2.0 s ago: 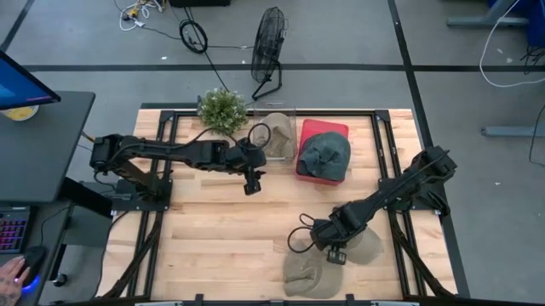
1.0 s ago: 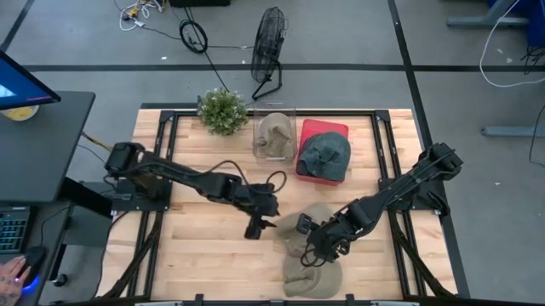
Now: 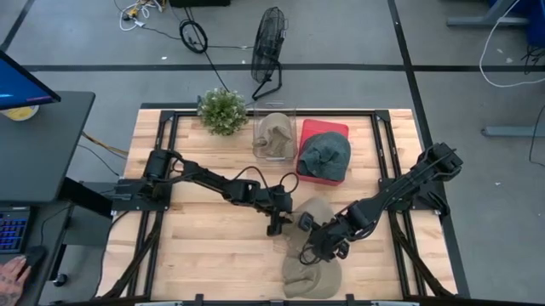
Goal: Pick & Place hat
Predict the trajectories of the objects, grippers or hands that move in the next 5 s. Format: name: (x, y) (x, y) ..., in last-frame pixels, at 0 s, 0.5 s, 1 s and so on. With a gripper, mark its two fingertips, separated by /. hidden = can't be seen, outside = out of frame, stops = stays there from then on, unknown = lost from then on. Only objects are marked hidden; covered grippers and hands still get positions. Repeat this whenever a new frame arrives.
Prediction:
beige baseball cap: (307, 225) (307, 217) (287, 158) (278, 127) (282, 133) (279, 134) stops
robot's left gripper: (290, 214)/(290, 223) (288, 207)/(288, 208) (264, 152)/(264, 153) (255, 127)/(255, 127) (269, 136)/(270, 137) (266, 139)/(270, 143) (278, 127)/(282, 133) (277, 142)/(278, 144) (277, 136)/(277, 137) (265, 140)/(266, 143) (262, 154)/(263, 162)
robot's right gripper: (309, 242)/(308, 241) (305, 242)/(302, 236) (296, 236)/(293, 224) (297, 235)/(294, 224) (297, 233)/(294, 222) (298, 233)/(296, 222) (298, 233)/(295, 222) (297, 233)/(295, 222) (299, 252)/(294, 241) (311, 282)/(305, 271) (304, 279)/(304, 267)

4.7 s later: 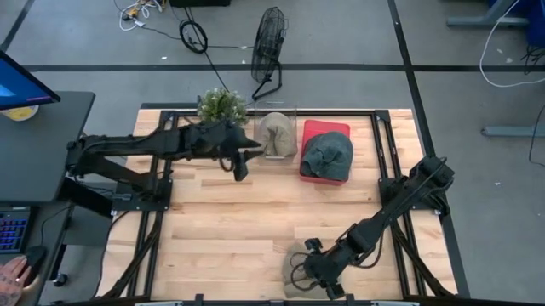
beige baseball cap: (312, 272) (312, 272) (313, 270) (321, 261) (310, 206) (292, 141) (281, 125) (276, 133) (276, 139) stops
robot's left gripper: (261, 146)/(262, 152) (263, 156)/(265, 163) (264, 156)/(265, 164) (263, 156)/(264, 164) (261, 158)/(263, 166) (260, 160)/(261, 166) (254, 164)/(255, 168) stops
robot's right gripper: (312, 286)/(307, 275) (310, 274)/(311, 262) (310, 271)/(315, 262) (321, 259)/(321, 259) (312, 209)/(312, 209) (302, 135)/(302, 135) (273, 128)/(273, 128) (277, 138)/(276, 138) (277, 141)/(273, 137) (280, 141)/(278, 132) (281, 145)/(286, 135)

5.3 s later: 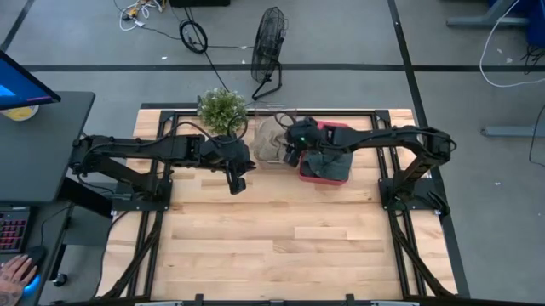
robot's left gripper: (254, 164)/(254, 167) (254, 164)/(255, 167) (254, 164)/(255, 167) (254, 164)/(254, 167) (254, 164)/(254, 167) (233, 148)/(234, 149) (213, 158)/(213, 159) (206, 163)/(206, 164) (209, 168)/(209, 170) (211, 170)/(211, 171) (212, 172)/(212, 172)
robot's right gripper: (284, 144)/(289, 135) (283, 136)/(283, 135) (283, 132)/(283, 132) (279, 143)/(279, 142) (282, 141)/(283, 135) (286, 144)/(285, 134) (325, 170)/(324, 163) (336, 175)/(335, 169) (338, 179)/(337, 173) (337, 180)/(337, 176) (335, 180)/(335, 179)

